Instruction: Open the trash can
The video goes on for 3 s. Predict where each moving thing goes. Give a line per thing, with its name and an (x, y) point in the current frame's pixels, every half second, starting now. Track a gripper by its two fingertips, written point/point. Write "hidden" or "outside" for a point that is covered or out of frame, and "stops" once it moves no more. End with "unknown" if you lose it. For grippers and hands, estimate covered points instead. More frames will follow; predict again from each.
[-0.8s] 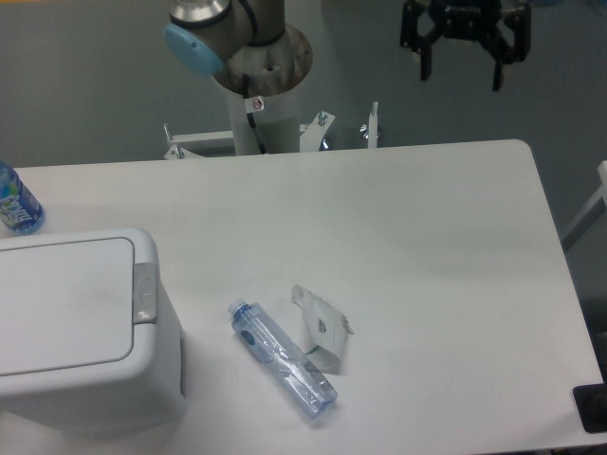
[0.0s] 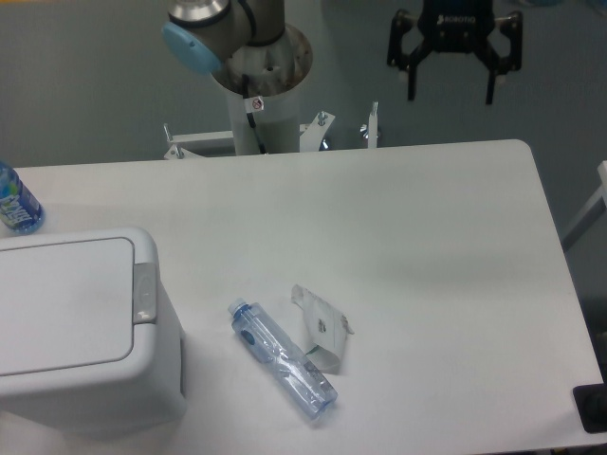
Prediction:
gripper: (488, 98)/(416, 94) (442, 146)/(368, 150) (337, 255)/(261, 256) (278, 282)/(200, 282) (243, 295)/(166, 293) (232, 303)/(156, 300) (225, 308)/(150, 305)

